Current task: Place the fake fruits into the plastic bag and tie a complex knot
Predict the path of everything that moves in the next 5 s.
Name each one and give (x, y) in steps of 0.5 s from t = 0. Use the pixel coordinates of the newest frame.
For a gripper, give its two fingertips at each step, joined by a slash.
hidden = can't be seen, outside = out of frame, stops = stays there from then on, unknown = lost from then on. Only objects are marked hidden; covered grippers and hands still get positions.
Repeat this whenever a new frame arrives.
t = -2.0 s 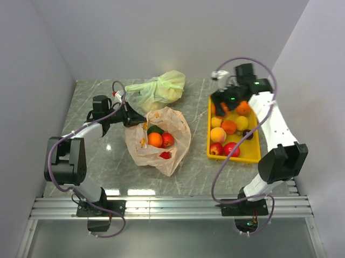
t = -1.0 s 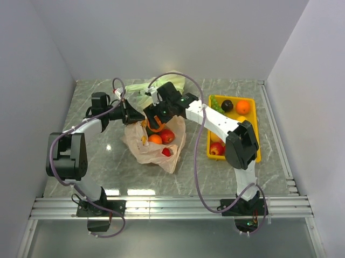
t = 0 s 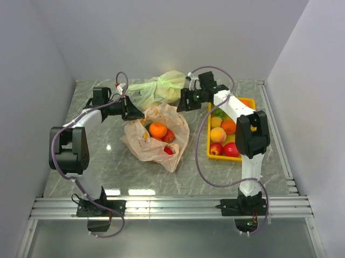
orange fruit: (158, 130) (157, 130) (157, 131) (157, 131) (157, 131) (158, 131) hidden (158, 131) (157, 135) (159, 144) (161, 154)
robot's left gripper: (146, 116)/(146, 116) (146, 116)/(146, 116) (145, 117)/(145, 117) (145, 117)/(145, 117) (138, 103)/(143, 103) (167, 134)/(167, 146) (170, 142)/(169, 154) (173, 144)/(173, 152) (167, 120)/(167, 120) (114, 83)/(114, 83) (113, 98)/(113, 98)
robot's right gripper: (177, 111)/(184, 110) (174, 115)/(174, 115) (182, 113)/(182, 113) (176, 120)/(179, 118) (185, 112)/(185, 112) (187, 109)/(187, 109) (187, 111)/(187, 111) (187, 110)/(187, 110) (193, 102)/(193, 102) (203, 80)/(203, 80) (200, 95)/(200, 95)

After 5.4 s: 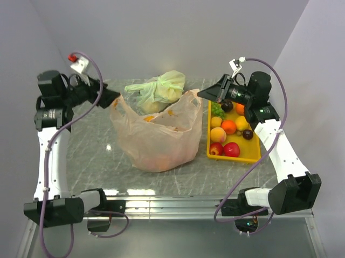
translucent pink plastic bag: (159, 135) (159, 137) (160, 139) (160, 139) (160, 140) (159, 140) (160, 140) (160, 140) (160, 145) (160, 149) (160, 150)
robot's left gripper: (107, 85)/(120, 93) (166, 80)/(175, 95) (189, 97)/(197, 112) (192, 106)/(192, 106) (190, 108)/(190, 108) (191, 110)/(191, 110) (166, 107)/(171, 126) (161, 130)/(163, 143) (159, 147)/(159, 147) (159, 149)/(159, 149) (160, 151)/(159, 151)
robot's right gripper: (198, 93)/(198, 93) (190, 95)/(190, 95) (187, 95)/(187, 95) (188, 98)/(190, 96) (195, 113)/(201, 99) (179, 119)/(180, 113) (179, 118)/(179, 118) (181, 115)/(181, 115) (175, 123)/(175, 123) (175, 130)/(175, 130) (176, 133)/(176, 133)

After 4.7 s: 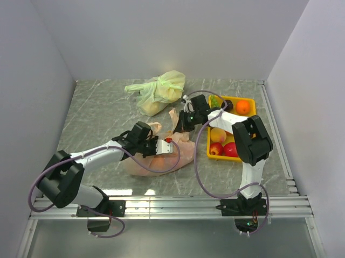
robot's left gripper: (159, 150)/(159, 150) (161, 145)/(160, 155) (161, 110)/(170, 130) (129, 97)/(146, 103) (140, 103)/(155, 111) (146, 105)/(158, 115) (147, 107)/(159, 116) (153, 118)/(153, 118) stops
robot's right gripper: (175, 132)/(175, 132) (178, 131)/(178, 131) (179, 126)/(179, 126) (178, 128)/(178, 128) (179, 128)/(179, 128) (179, 128)/(179, 128) (179, 128)/(179, 128) (176, 118)/(187, 113) (159, 127)/(164, 116) (138, 137)/(142, 125) (134, 148)/(140, 142)

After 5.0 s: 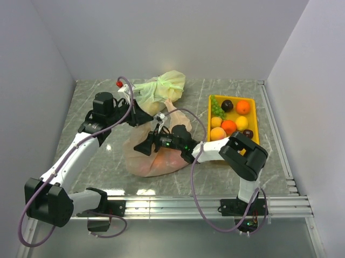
robot's left gripper: (153, 118)/(153, 118) (147, 116)/(147, 117) (126, 121)/(139, 127) (136, 140)/(143, 144) (143, 136)/(143, 136) (143, 136)/(143, 136) (143, 136)/(143, 136) (144, 134)/(144, 134) (155, 137)/(155, 137) (159, 136)/(159, 136) (163, 132)/(163, 132)
robot's right gripper: (134, 148)/(140, 142) (140, 151)/(140, 151) (141, 153)/(141, 153) (141, 153)/(141, 153) (153, 142)/(157, 138) (175, 124)/(183, 122) (182, 121)/(190, 120) (180, 124)/(188, 125) (172, 127)/(172, 127) (172, 135)/(172, 132) (167, 138)/(168, 133)

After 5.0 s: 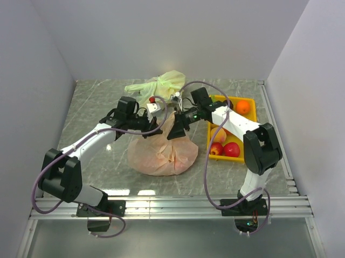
translucent pink plastic bag: (163, 150) (163, 149) (163, 150) (163, 150) (163, 150) (162, 149) (163, 148) (165, 148) (166, 143) (169, 142) (173, 141)
robot's left gripper: (163, 132)/(163, 132) (150, 119)/(154, 125) (142, 110)/(148, 116) (146, 113)/(151, 118) (148, 118)/(151, 121) (150, 117)/(150, 117) (166, 144)/(166, 144) (173, 145)/(173, 145) (164, 132)/(164, 132) (173, 138)/(173, 138) (176, 134)/(176, 134)
robot's right gripper: (167, 138)/(168, 133) (167, 134)/(167, 134) (167, 135)/(167, 135) (168, 136)/(168, 136) (168, 137)/(168, 137) (167, 134)/(167, 134) (166, 127)/(166, 127) (168, 127)/(168, 127) (170, 130)/(170, 130) (170, 130)/(170, 130) (172, 134)/(177, 135)

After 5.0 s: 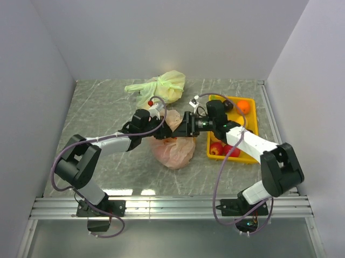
robot's left gripper: (176, 134)/(176, 134) (177, 135)/(177, 135) (179, 135)/(179, 135) (181, 131)/(181, 131) (180, 135)/(180, 135) (181, 135)/(181, 135) (181, 134)/(181, 134) (181, 133)/(181, 133) (182, 135)/(182, 135) (184, 135)/(184, 135) (184, 131)/(184, 131)
robot's right gripper: (172, 134)/(177, 135) (194, 122)/(198, 122) (181, 131)/(188, 133) (168, 139)/(173, 143) (179, 131)/(184, 131) (179, 131)/(182, 130) (175, 142)/(181, 140) (183, 134)/(188, 130) (172, 131)/(178, 130) (170, 135)/(176, 135) (179, 135)/(185, 135)

